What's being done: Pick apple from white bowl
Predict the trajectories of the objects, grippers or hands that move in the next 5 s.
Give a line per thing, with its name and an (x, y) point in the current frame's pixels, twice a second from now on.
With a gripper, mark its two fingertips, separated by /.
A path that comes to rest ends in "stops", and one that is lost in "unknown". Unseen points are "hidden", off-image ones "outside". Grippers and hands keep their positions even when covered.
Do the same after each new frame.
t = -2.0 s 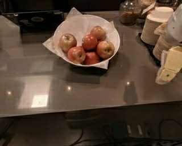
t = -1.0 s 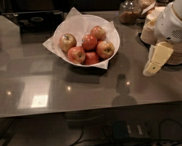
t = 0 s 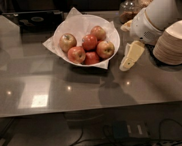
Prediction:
robot gripper: (122, 69)/(122, 28) (111, 70)/(115, 30) (94, 70)/(104, 31) (94, 70)/(106, 31) (96, 68)/(109, 31) (98, 65)/(111, 30) (100, 62)/(114, 29) (100, 56)/(111, 30) (98, 58)/(108, 32) (95, 60)/(105, 35) (95, 61)/(104, 37)

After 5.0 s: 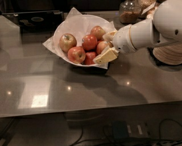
red-yellow apple: (105, 50) (105, 49) (105, 49) (105, 49) (105, 50) (104, 50) (104, 50) (102, 47) (100, 44) (97, 44) (95, 46)
yellowish apple: (68, 43) (68, 43) (68, 43) (68, 43) (68, 43) (68, 42) (68, 42) (68, 42) (68, 42) (70, 41) (75, 39)
robot gripper: (95, 61)/(104, 37) (94, 61)/(104, 38) (94, 60)/(105, 39) (95, 58)/(104, 39) (97, 55)/(104, 40) (96, 56)/(103, 41) (96, 56)/(103, 41) (94, 52)/(100, 38) (92, 49)/(97, 34) (90, 46)/(95, 32) (90, 44)/(93, 34)

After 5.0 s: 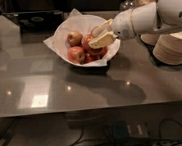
red-yellow apple: (95, 46) (95, 46) (95, 46) (98, 46) (106, 50) stops
robot gripper: (90, 44)/(93, 34) (90, 44)/(93, 34) (89, 44)/(93, 33) (90, 44)/(97, 26) (92, 53)/(104, 18) (92, 52)/(104, 22) (92, 48)/(101, 29) (95, 50)/(102, 33) (97, 51)/(104, 36) (98, 54)/(107, 35) (98, 58)/(109, 34)

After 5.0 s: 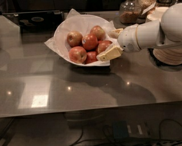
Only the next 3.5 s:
red-yellow apple: (106, 49) (106, 49) (106, 49) (106, 49) (106, 49) (106, 49) (104, 47) (104, 40)
robot gripper: (98, 58)/(109, 34) (97, 57)/(108, 36) (97, 57)/(106, 38) (98, 57)/(107, 39) (98, 55)/(106, 40) (98, 55)/(106, 40) (97, 53)/(104, 39) (97, 47)/(103, 31)

